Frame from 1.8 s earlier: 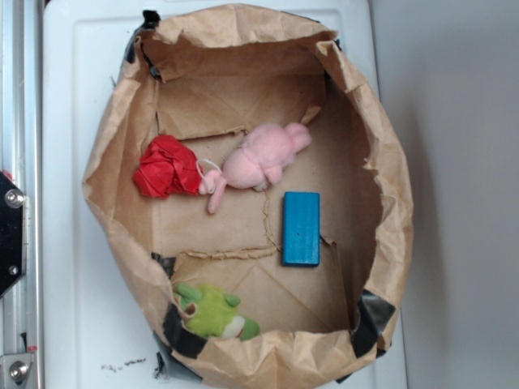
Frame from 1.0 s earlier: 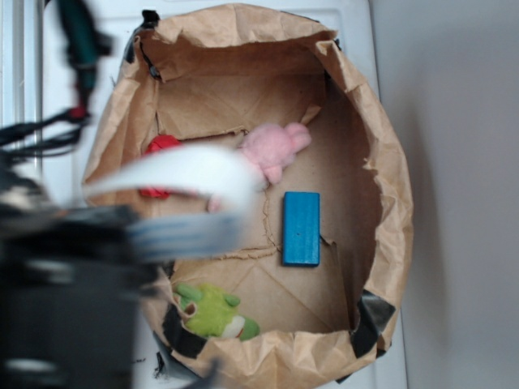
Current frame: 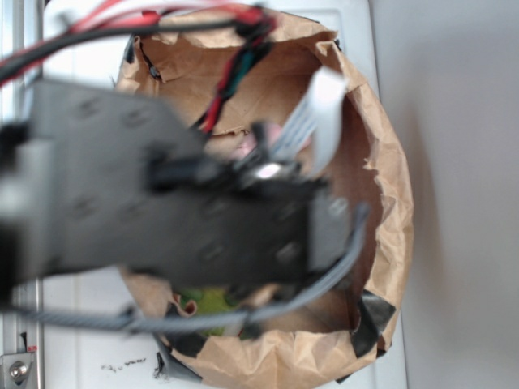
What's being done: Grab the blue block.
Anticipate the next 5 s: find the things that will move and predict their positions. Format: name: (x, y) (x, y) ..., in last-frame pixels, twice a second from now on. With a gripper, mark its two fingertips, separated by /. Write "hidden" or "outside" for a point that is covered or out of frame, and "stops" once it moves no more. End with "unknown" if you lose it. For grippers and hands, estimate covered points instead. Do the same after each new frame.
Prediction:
black robot gripper: (215, 251)/(308, 267) (215, 186)/(301, 210) (259, 199)/(341, 210) (259, 222)/(341, 229) (259, 232)/(341, 238) (263, 234)/(342, 240) (269, 232)/(344, 239) (279, 232)/(337, 239) (280, 239)/(326, 244) (260, 259)/(333, 266) (250, 274)/(342, 277)

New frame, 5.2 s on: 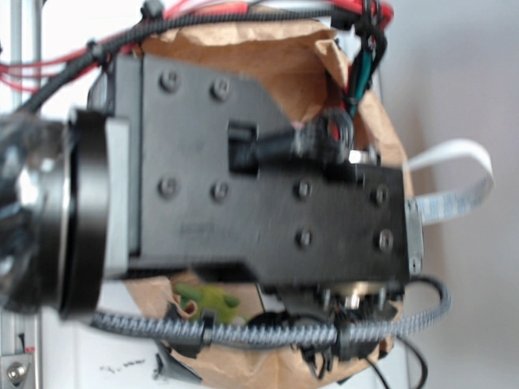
blue rectangular block: hidden hidden hidden hidden hidden hidden (303, 233) (304, 232) (301, 231) (293, 254) (278, 255)
black robot gripper: (247, 280)/(345, 280) (247, 253)/(343, 253) (247, 240)/(336, 243) (252, 235)/(334, 240) (261, 233)/(340, 242) (267, 234)/(339, 243) (279, 235)/(327, 243) (284, 235)/(323, 243) (280, 234)/(319, 244) (272, 267)/(317, 257) (259, 276)/(307, 259)

